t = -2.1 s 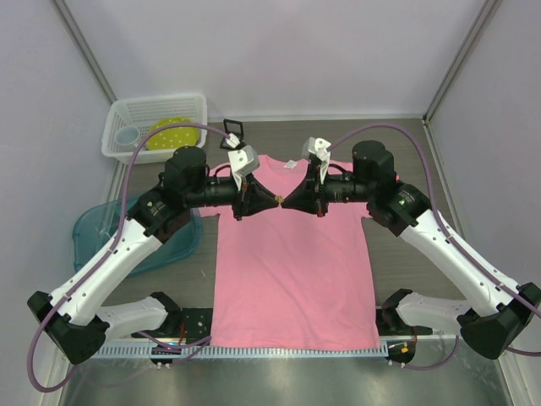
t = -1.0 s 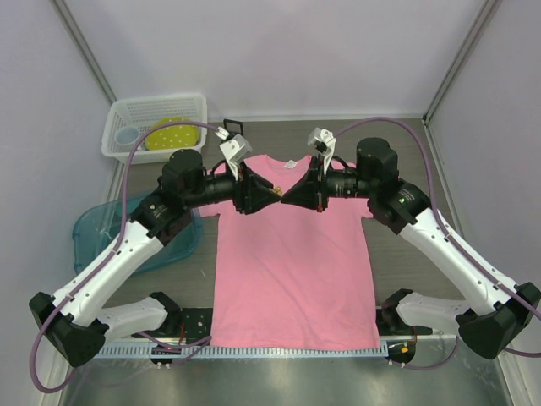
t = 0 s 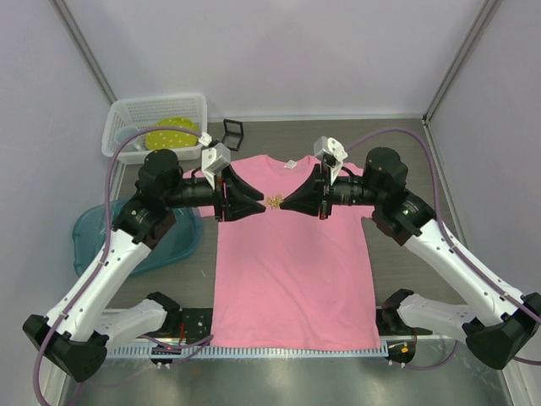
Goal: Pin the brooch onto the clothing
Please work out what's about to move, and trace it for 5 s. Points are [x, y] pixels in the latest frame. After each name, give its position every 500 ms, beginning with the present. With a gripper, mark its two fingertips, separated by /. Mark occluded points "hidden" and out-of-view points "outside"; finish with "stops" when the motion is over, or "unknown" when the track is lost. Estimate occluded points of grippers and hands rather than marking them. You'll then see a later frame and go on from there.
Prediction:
gold brooch: [274, 201] [275, 198] [276, 197] [276, 198] [276, 198] [260, 203] hidden hidden hidden hidden [266, 186]
robot's left gripper: [264, 197]/[265, 207] [266, 197]/[267, 202] [266, 201]/[266, 209] [267, 200]/[268, 206] [269, 200]/[269, 200] [253, 200]/[253, 200] [251, 223]/[251, 223] [255, 223]/[255, 224] [256, 225]/[256, 225] [257, 225]/[257, 226] [231, 177]/[238, 193]
robot's right gripper: [280, 203]/[280, 203] [281, 200]/[281, 200] [281, 198]/[281, 198] [281, 199]/[281, 199] [281, 200]/[281, 200] [290, 210]/[300, 183] [283, 220]/[286, 206] [267, 225]/[268, 213] [261, 225]/[263, 214] [261, 220]/[261, 220] [269, 194]/[269, 194]

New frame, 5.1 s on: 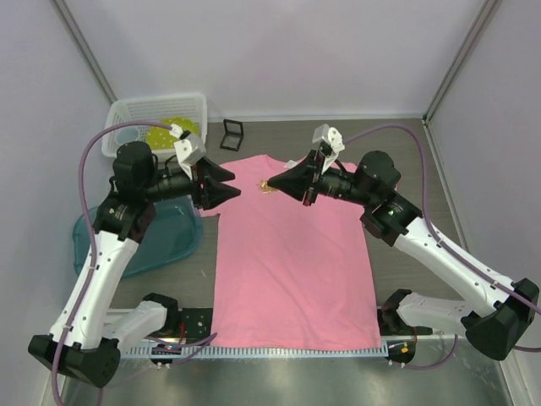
gold brooch: [266, 186] [268, 176] [267, 176] [267, 177] [263, 166] [262, 201] [268, 213] [270, 217] [267, 210] [266, 205] [268, 205]
robot's left gripper: [235, 176]/[241, 190] [250, 161]/[251, 173] [256, 170]/[256, 179] [262, 174]/[262, 178] [258, 163]/[258, 163] [257, 201]/[257, 201] [267, 214]/[267, 214] [270, 216]/[270, 217] [258, 207]/[261, 216] [266, 202]/[266, 208] [266, 208]/[266, 208]
robot's right gripper: [269, 180]/[269, 180] [273, 165]/[273, 165] [272, 168]/[272, 168] [271, 172]/[271, 172] [282, 181]/[291, 161] [282, 200]/[290, 180] [279, 215]/[281, 201] [273, 217]/[273, 217] [270, 209]/[270, 209] [268, 206]/[268, 206] [271, 206]/[271, 202]

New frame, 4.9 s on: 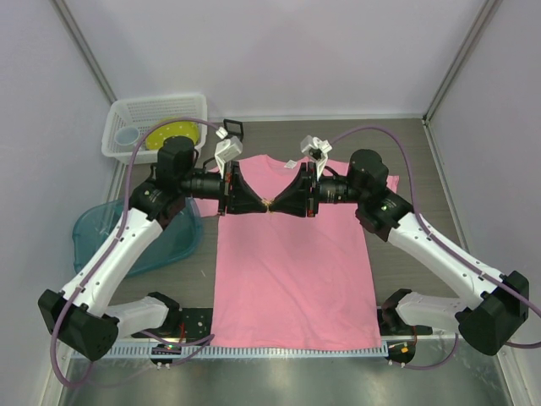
gold brooch: [268, 205] [270, 209] [270, 211] [268, 211] [266, 208] [266, 207] [264, 204] [264, 196] [263, 188] [258, 179] [250, 171]
robot's left gripper: [267, 207]/[267, 207] [266, 211]/[266, 211] [267, 214]/[267, 214] [267, 213]/[267, 215] [267, 210]/[268, 213] [268, 210]/[269, 212] [264, 204]/[265, 209] [265, 198]/[265, 201] [264, 197]/[264, 197] [253, 175]/[254, 175] [247, 169]/[247, 169]
robot's right gripper: [270, 206]/[270, 203] [276, 212]/[277, 204] [274, 214]/[274, 208] [272, 212]/[272, 212] [270, 208]/[270, 208] [270, 209]/[270, 209] [269, 206]/[269, 206] [268, 202]/[268, 202] [268, 205]/[269, 198] [268, 195]/[276, 181] [258, 199]/[264, 188]

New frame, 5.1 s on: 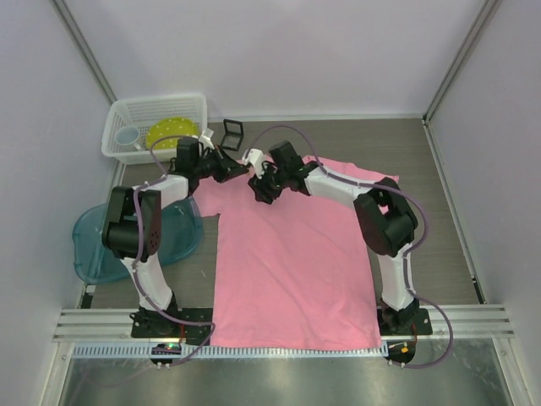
gold brooch: [249, 170] [243, 169] [239, 182] [246, 183] [241, 190] [233, 200] [233, 193] [239, 177] [241, 178] stops
robot's left gripper: [247, 169]/[247, 169] [242, 169]/[242, 169] [241, 184]/[241, 184] [244, 184]/[244, 184] [239, 189]/[239, 189] [230, 198]/[230, 198] [230, 198]/[230, 198] [244, 182]/[244, 182] [241, 195]/[241, 194] [240, 194]/[240, 194] [241, 181]/[242, 181]
robot's right gripper: [257, 198]/[263, 188] [254, 197]/[259, 188] [258, 221]/[261, 210] [261, 197]/[267, 182] [273, 202]/[278, 190] [282, 207]/[289, 193] [280, 201]/[286, 190] [266, 189]/[268, 181] [273, 193]/[276, 183] [270, 196]/[272, 181] [260, 192]/[260, 181]

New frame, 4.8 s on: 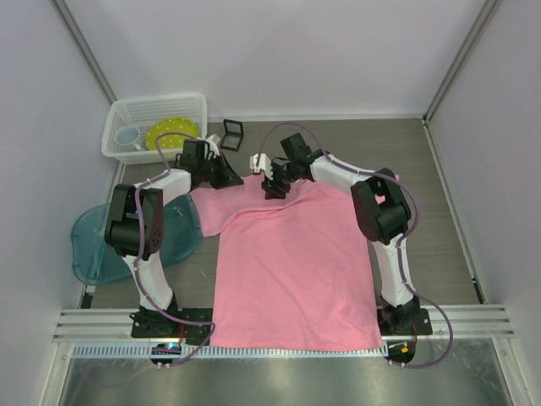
robot's left gripper: [241, 182]/[242, 182] [241, 178]/[242, 178] [246, 179]/[246, 179] [251, 179]/[252, 179] [255, 181]/[255, 181] [256, 183]/[256, 183] [260, 185]/[260, 185] [259, 185]/[260, 185] [262, 187]/[263, 187] [261, 191]/[261, 191] [258, 193]/[258, 193]
robot's right gripper: [266, 198]/[265, 186] [261, 200]/[260, 191] [263, 199]/[263, 199] stops

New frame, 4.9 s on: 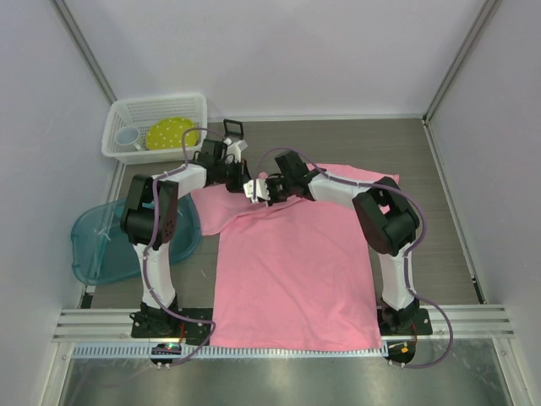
robot's left gripper: [258, 192]/[258, 192] [260, 194]/[260, 194] [260, 197]/[261, 197] [261, 198]/[261, 198] [261, 199]/[261, 199] [261, 199]/[261, 199] [261, 199]/[262, 199] [261, 200]/[261, 200] [262, 198]/[262, 198] [262, 200]/[262, 200] [263, 203]/[263, 203]
robot's right gripper: [262, 196]/[262, 196] [262, 199]/[262, 199] [263, 199]/[263, 199] [268, 199]/[267, 186] [267, 202]/[266, 187] [266, 207]/[264, 192] [265, 204]/[263, 195] [265, 200]/[265, 200] [266, 207]/[265, 200] stops

